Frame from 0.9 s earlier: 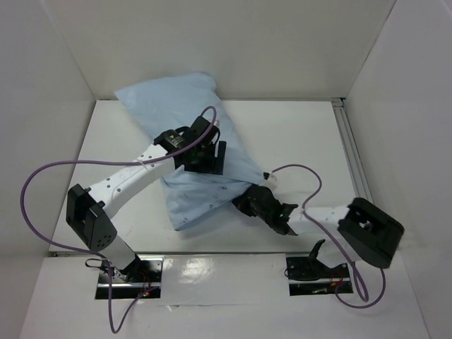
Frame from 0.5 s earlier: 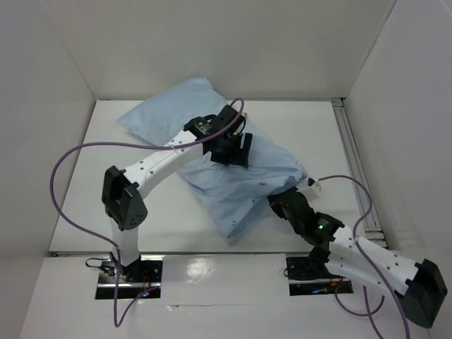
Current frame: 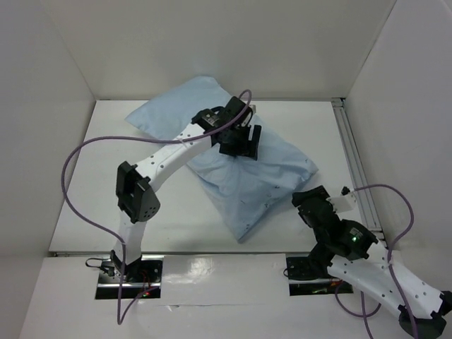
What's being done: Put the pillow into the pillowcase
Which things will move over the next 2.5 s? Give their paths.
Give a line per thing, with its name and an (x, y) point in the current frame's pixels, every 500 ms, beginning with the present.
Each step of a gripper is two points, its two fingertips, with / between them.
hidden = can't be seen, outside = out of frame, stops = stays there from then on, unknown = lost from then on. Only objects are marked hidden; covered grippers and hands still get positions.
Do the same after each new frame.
robot's left gripper: (236, 155)/(256, 157) (179, 120)/(200, 117) (190, 138)/(190, 138) (159, 160)/(179, 154) (148, 134)/(167, 128) (142, 142)/(163, 135)
robot's right gripper: (295, 193)/(304, 206) (241, 167)/(266, 171) (267, 161)/(267, 161) (279, 145)/(298, 150) (252, 129)/(274, 132) (259, 132)/(283, 137)

